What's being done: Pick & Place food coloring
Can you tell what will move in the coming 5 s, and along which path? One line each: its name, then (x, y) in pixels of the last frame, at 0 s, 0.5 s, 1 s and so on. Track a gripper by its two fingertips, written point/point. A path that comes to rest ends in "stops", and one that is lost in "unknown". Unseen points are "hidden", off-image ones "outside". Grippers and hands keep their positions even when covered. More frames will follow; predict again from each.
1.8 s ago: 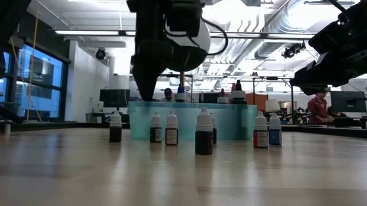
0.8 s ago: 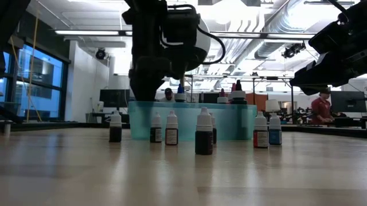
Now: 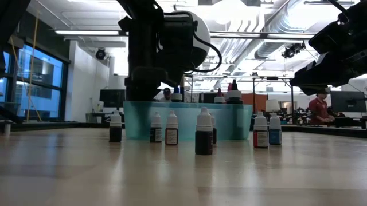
robot's left gripper: (143, 125)/(144, 126) (142, 125)/(143, 126) (138, 117)/(139, 117) (140, 110)/(142, 109) (158, 74)/(161, 71) (117, 33)/(121, 27) (105, 59)/(121, 45) (105, 99)/(106, 97) (87, 105)/(87, 101) (85, 114)/(87, 105) (92, 108)/(88, 108)

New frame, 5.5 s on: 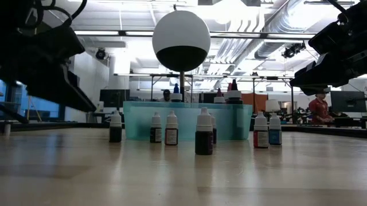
robot's left gripper: (96, 109)/(91, 110) (99, 112)/(92, 112) (95, 115)/(84, 117) (97, 114)/(91, 118) (103, 107)/(96, 111) (111, 105)/(105, 108) (109, 112)/(104, 118) (116, 119)/(113, 124) (117, 123)/(114, 127) (119, 120)/(117, 123) (118, 121)/(117, 123)

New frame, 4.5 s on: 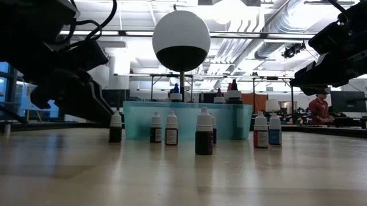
small dark food coloring bottle: hidden hidden (122, 126) (122, 127) (124, 130) (119, 132) stops
robot's left gripper: (119, 120)/(117, 123) (118, 121)/(117, 123) (118, 122)/(117, 122) (118, 123)/(117, 124) (113, 128)/(113, 128) (116, 124)/(116, 124) (110, 128)/(105, 132) (106, 130)/(95, 139) (115, 130)/(102, 139) (116, 132)/(100, 141) (118, 138)/(102, 144)

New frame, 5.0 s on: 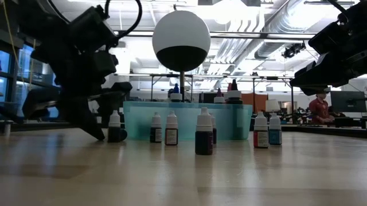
small dark food coloring bottle: (117, 134) (117, 134) (117, 134) (114, 115) (112, 96) (110, 76) (128, 81) (163, 88) (163, 110) hidden hidden
robot's left gripper: (118, 138)/(102, 144) (115, 145)/(101, 150) (106, 150)/(101, 151) (103, 144)/(99, 146) (90, 119)/(87, 121) (109, 78)/(106, 78) (127, 80)/(124, 80) (160, 86)/(157, 86) (160, 103)/(157, 103) (159, 106)/(156, 107) (157, 109)/(154, 110)

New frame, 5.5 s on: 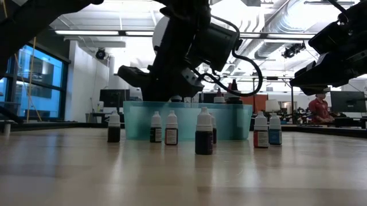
robot's left gripper: (151, 114)/(147, 114) (151, 114)/(146, 115) (154, 115)/(147, 116) (153, 112)/(147, 113) (182, 85)/(178, 86) (176, 25)/(176, 23) (125, 12)/(128, 9) (103, 54)/(110, 48) (110, 87)/(116, 83) (129, 89)/(133, 85) (124, 92)/(134, 87)

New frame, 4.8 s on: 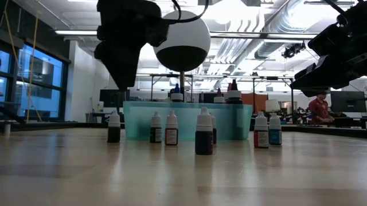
robot's left gripper: (125, 91)/(132, 87) (110, 116)/(119, 117) (114, 122)/(123, 123) (115, 122)/(121, 123) (116, 122)/(120, 123) (114, 122)/(118, 123) (114, 122)/(117, 123) (114, 122)/(118, 123) (115, 122)/(119, 123) (115, 122)/(117, 123) (118, 122)/(119, 122)

